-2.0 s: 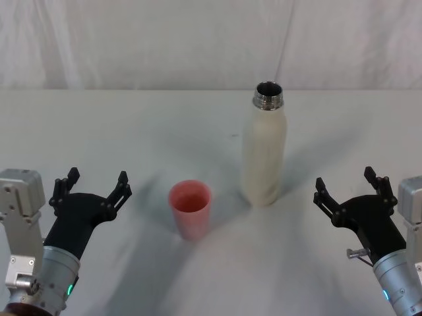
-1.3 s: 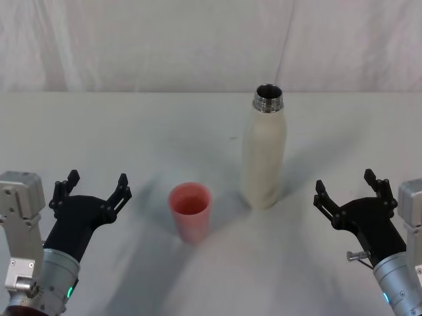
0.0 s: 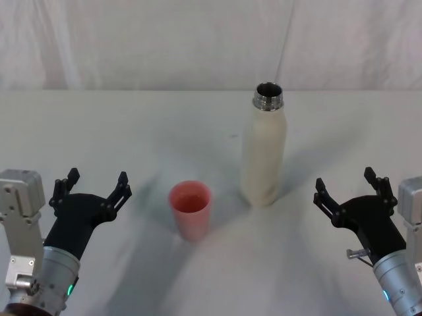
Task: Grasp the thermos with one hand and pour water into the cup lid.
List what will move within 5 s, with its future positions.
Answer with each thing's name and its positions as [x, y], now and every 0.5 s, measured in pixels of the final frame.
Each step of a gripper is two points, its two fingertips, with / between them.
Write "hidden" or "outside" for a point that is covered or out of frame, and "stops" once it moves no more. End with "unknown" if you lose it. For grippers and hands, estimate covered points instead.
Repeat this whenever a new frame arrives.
cream thermos bottle: [264, 149] [264, 149] [264, 149] [264, 149] [264, 149] [264, 149] [263, 149] [258, 146] [263, 142] [271, 136] [272, 135]
robot's right gripper: [318, 177]/[364, 168] [298, 175]/[341, 164] [280, 168]/[322, 155] [265, 162]/[306, 148] [254, 160]/[293, 147] [246, 156]/[285, 143] [240, 154]/[279, 141] [233, 152]/[271, 139] [235, 152]/[272, 139] [247, 142]/[286, 129] [249, 141]/[288, 128]

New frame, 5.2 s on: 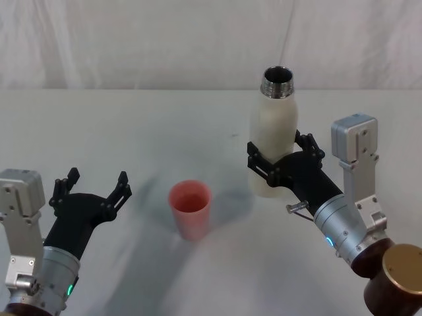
cream thermos bottle: [273, 135] [273, 137] [273, 137] [273, 137] [269, 136] [260, 140] [253, 146] [258, 148] [257, 154] [259, 156] [264, 153]
robot's right gripper: [249, 141]/[288, 128] [248, 141]/[287, 128] [248, 141]/[287, 128] [248, 141]/[287, 128] [246, 144]/[286, 127] [236, 158]/[272, 129] [237, 169]/[264, 135] [241, 165]/[262, 131] [242, 173]/[254, 138] [245, 173]/[253, 138] [251, 170]/[257, 136]

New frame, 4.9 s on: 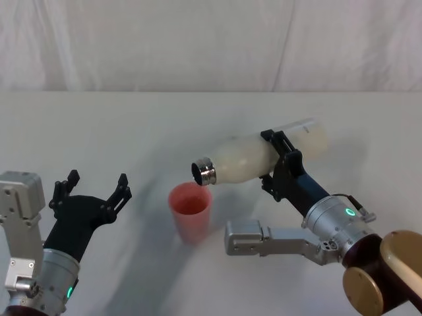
cream thermos bottle: [263, 153] [268, 150] [266, 148] [267, 146] [267, 144] [265, 148] [264, 151] [262, 155] [260, 159] [263, 150] [273, 144]
robot's right gripper: [250, 171]/[257, 136] [254, 171]/[259, 136] [254, 170]/[257, 136] [255, 167]/[257, 133] [255, 165]/[258, 131] [255, 166]/[257, 133] [253, 169]/[257, 135] [247, 176]/[259, 140] [245, 178]/[260, 142] [244, 170]/[272, 134] [254, 160]/[289, 131]

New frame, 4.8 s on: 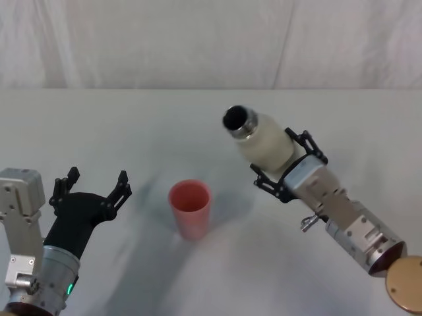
cream thermos bottle: [270, 145] [279, 143] [279, 148] [279, 152] [279, 151] [275, 144] [271, 142] [269, 143] [267, 144] stops
robot's right gripper: [249, 164]/[282, 132] [258, 156]/[295, 132] [255, 156]/[291, 137] [256, 156]/[292, 141] [257, 156]/[292, 141] [253, 151]/[288, 136] [248, 149]/[282, 135] [247, 150]/[281, 136] [245, 149]/[279, 135] [246, 150]/[280, 137] [245, 153]/[281, 139]

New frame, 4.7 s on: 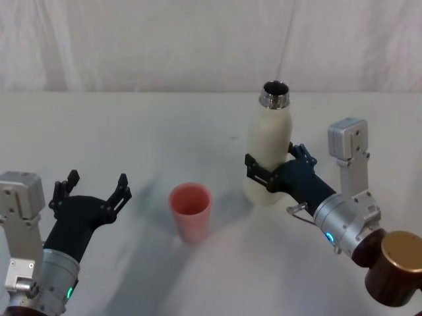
robot's right gripper: [246, 152]/[281, 138] [245, 154]/[281, 140] [253, 156]/[290, 141] [268, 161]/[307, 146] [289, 169]/[330, 157] [299, 177]/[343, 166] [301, 180]/[344, 169] stops

